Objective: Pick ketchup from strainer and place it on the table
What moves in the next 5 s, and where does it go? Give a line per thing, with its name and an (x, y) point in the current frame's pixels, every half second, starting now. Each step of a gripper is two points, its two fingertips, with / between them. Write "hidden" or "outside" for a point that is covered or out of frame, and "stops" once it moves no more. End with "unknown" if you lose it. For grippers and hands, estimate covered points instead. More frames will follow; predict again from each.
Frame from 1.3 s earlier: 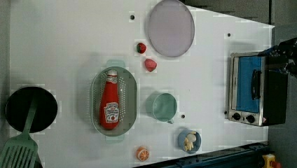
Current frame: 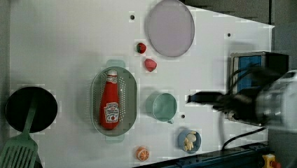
red ketchup bottle: (110, 102) (110, 102) (110, 102) (110, 102) (111, 100) (111, 97) (114, 98) (132, 90) (174, 64) (229, 48) (240, 61)
black robot gripper: (188, 99)/(213, 108) (128, 121)/(151, 123) (115, 121)/(136, 123) (106, 122)/(124, 122) (103, 118)/(119, 118) (101, 113)/(116, 113) (102, 114)/(119, 116) (116, 109)/(136, 112) (161, 77)/(179, 84) (215, 55)/(230, 67) (230, 64)/(242, 78)

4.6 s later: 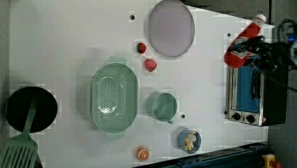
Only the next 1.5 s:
red ketchup bottle: (244, 43) (238, 68) (212, 76) (194, 82)
black robot gripper: (230, 48)/(245, 63) (230, 70)/(241, 83) (203, 79)/(214, 91) (188, 83)/(200, 96)

